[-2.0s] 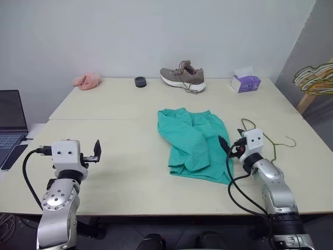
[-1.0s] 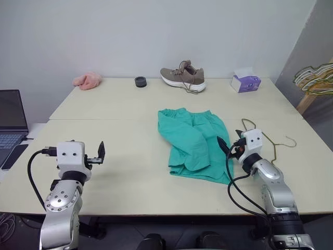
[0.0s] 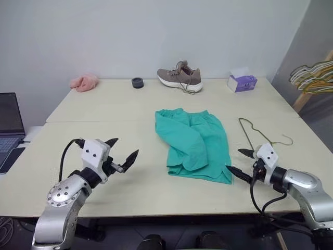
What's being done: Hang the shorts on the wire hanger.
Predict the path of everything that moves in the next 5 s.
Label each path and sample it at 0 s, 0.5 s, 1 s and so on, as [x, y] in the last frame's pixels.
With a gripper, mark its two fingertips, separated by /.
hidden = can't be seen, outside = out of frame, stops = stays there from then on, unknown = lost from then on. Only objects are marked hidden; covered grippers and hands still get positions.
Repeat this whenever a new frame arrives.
teal shorts: [195, 145] [191, 144] [192, 144] [192, 144] [188, 144] [185, 143] [178, 143] [164, 147] [163, 152] [161, 153] [160, 152]
green wire hanger: [261, 142] [256, 140] [257, 141] [258, 141] [253, 140] [250, 140] [250, 140] [255, 141] [255, 141] [253, 140] [251, 139]
left gripper: [119, 139]/[139, 149] [134, 150]/[149, 166] [128, 149]/[142, 164] [123, 150]/[137, 166] [133, 154]/[145, 172] [133, 154]/[145, 172] [122, 148]/[135, 165] [117, 147]/[131, 164] [125, 157]/[138, 175] [142, 177]/[150, 198] [145, 182]/[149, 193]
right gripper: [225, 166]/[238, 150] [227, 179]/[230, 156] [212, 171]/[214, 159] [201, 167]/[202, 165] [228, 177]/[223, 158] [211, 176]/[207, 164] [188, 176]/[188, 172] [154, 185]/[152, 174] [175, 196]/[167, 173] [200, 199]/[192, 171] [207, 188]/[201, 160]

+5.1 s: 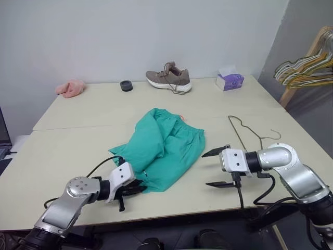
teal shorts: [160, 151] [153, 143] [147, 136] [148, 136] [158, 142] [160, 148] [161, 153] [160, 155] [158, 152] [145, 93] [128, 73]
green wire hanger: [251, 139] [249, 138] [246, 137] [245, 137] [245, 137] [246, 138] [246, 138] [247, 139] [247, 138] [241, 134] [234, 132]
left gripper: [144, 181]/[147, 187] [128, 165]/[131, 168] [117, 150]/[120, 152] [114, 151]/[117, 153] [117, 157]/[120, 159] [118, 163]/[120, 165] [117, 167]/[120, 170] [114, 167]/[117, 170] [113, 150]/[115, 153] [94, 59]/[96, 62] [65, 51]/[67, 55]
right gripper: [206, 184]/[201, 156] [194, 158]/[193, 138] [184, 139]/[184, 127] [187, 134]/[188, 132] [204, 146]/[204, 142] [204, 163]/[201, 149] [203, 173]/[199, 156] [200, 166]/[199, 163] [205, 157]/[204, 151] [194, 82]/[194, 79] [184, 78]/[184, 75]

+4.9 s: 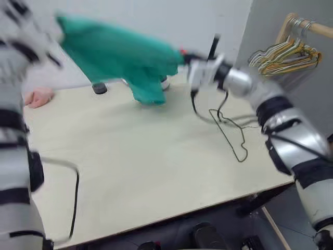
teal shorts: [124, 56] [147, 142] [157, 170] [158, 175] [159, 177] [163, 177] [157, 181] [153, 186] [150, 186] stops
green wire hanger: [233, 131] [240, 136] [243, 138] [244, 139] [245, 139] [249, 140] [244, 136] [240, 134] [236, 133] [234, 138] [215, 137]
left gripper: [59, 22]/[60, 25] [90, 169]/[92, 173] [103, 206]/[106, 210] [106, 218]/[109, 223] [106, 197]/[110, 221] [125, 145]/[135, 168] [132, 143]/[139, 166] [139, 140]/[145, 163] [142, 138]/[147, 162] [143, 139]/[147, 163] [137, 139]/[143, 161]
right gripper: [181, 58]/[181, 55] [197, 156]/[196, 153] [211, 193]/[210, 190] [214, 205]/[209, 197] [219, 211]/[204, 186] [204, 148]/[212, 127] [231, 142]/[246, 136] [237, 144]/[251, 136] [237, 143]/[250, 136] [240, 147]/[245, 144] [227, 142]/[229, 139]

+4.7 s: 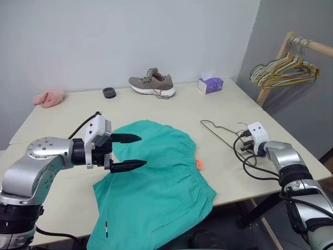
green wire hanger: [231, 139] [205, 135] [178, 131] [167, 132] [163, 132] [163, 137] [162, 141] [165, 144] [166, 147] [185, 145] [216, 147]
left gripper: [142, 139]/[147, 162] [134, 139]/[140, 160] [126, 140]/[134, 158] [131, 153]/[135, 165] [135, 160]/[137, 163] [134, 159]/[136, 163] [129, 157]/[131, 160] [128, 157]/[130, 160] [128, 154]/[131, 162] [120, 144]/[126, 158] [117, 139]/[126, 155]
right gripper: [240, 149]/[243, 146] [217, 137]/[219, 134] [194, 125]/[195, 123] [185, 122]/[185, 120] [182, 121]/[182, 119] [187, 134]/[187, 125] [202, 152]/[204, 128] [196, 156]/[197, 144] [198, 157]/[199, 154] [215, 163]/[216, 160] [242, 176]/[244, 174]

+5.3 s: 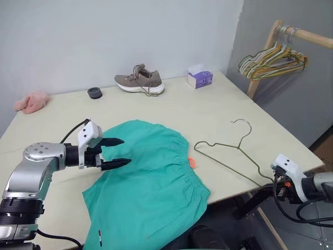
green wire hanger: [235, 155] [221, 152] [218, 151] [211, 148] [200, 150] [186, 133] [175, 135] [170, 139] [164, 144] [161, 127] [155, 113]
left gripper: [124, 142]/[132, 160] [125, 143]/[132, 161] [125, 145]/[131, 164] [123, 145]/[130, 164] [120, 143]/[128, 161] [107, 121]/[121, 136] [115, 125]/[126, 137] [125, 139]/[132, 146] [136, 154]/[138, 156] [134, 145]/[136, 146] [131, 138]/[133, 140]
right gripper: [260, 190]/[261, 187] [246, 185]/[247, 183] [241, 189]/[243, 186] [232, 187]/[234, 184] [219, 188]/[220, 186] [210, 164]/[211, 161] [206, 156]/[207, 153] [203, 154]/[204, 150] [201, 152]/[202, 148] [213, 170]/[211, 152] [205, 183]/[206, 159]

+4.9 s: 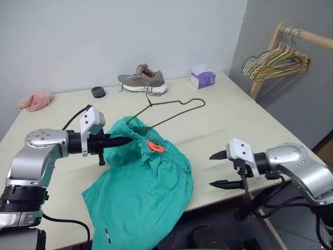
teal shorts: [138, 184] [140, 184] [140, 184] [154, 179] [160, 179] stops
green wire hanger: [156, 113] [154, 114] [152, 114] [153, 114] [156, 126] [153, 133] [150, 140] [152, 141] [155, 142] stops
left gripper: [131, 138]/[133, 140] [129, 140]/[131, 141] [128, 140]/[130, 142] [129, 146]/[131, 147] [124, 155]/[126, 157] [118, 159]/[120, 161] [112, 164]/[114, 165] [115, 166]/[117, 167] [118, 166]/[120, 168] stops
right gripper: [209, 184]/[209, 158] [186, 181]/[193, 161] [182, 176]/[185, 170] [197, 152]/[198, 149] [204, 145]/[205, 142] [205, 145]/[205, 143] [205, 146]/[206, 143] [201, 149]/[203, 142] [204, 159]/[206, 139] [194, 157]/[196, 139] [191, 149]/[195, 142]

